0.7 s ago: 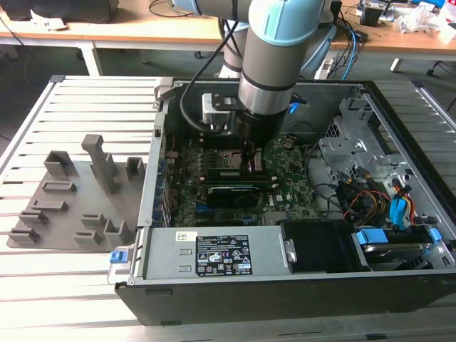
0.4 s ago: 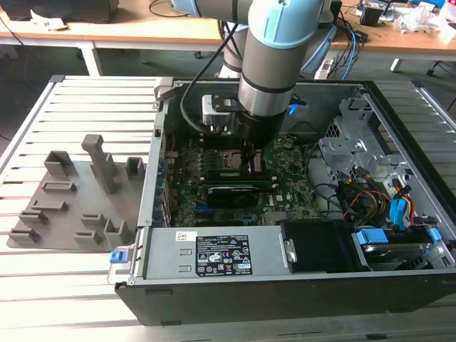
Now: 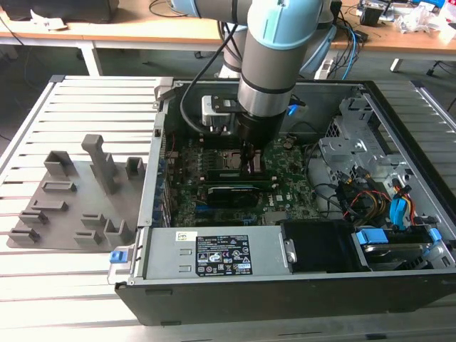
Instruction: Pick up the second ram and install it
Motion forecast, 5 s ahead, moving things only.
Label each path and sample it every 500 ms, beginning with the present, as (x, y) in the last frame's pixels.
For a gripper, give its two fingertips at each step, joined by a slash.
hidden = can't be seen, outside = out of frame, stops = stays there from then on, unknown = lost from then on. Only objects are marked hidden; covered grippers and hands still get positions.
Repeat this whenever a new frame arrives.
black robot gripper: (244, 175)/(246, 170) (244, 175)/(245, 171) (243, 176)/(245, 172) (243, 176)/(244, 171) (243, 175)/(244, 171) (243, 176)/(244, 172) (243, 177)/(244, 173) (244, 177)/(245, 173) (242, 178)/(244, 173) (242, 180)/(244, 172) (244, 168)/(246, 158)

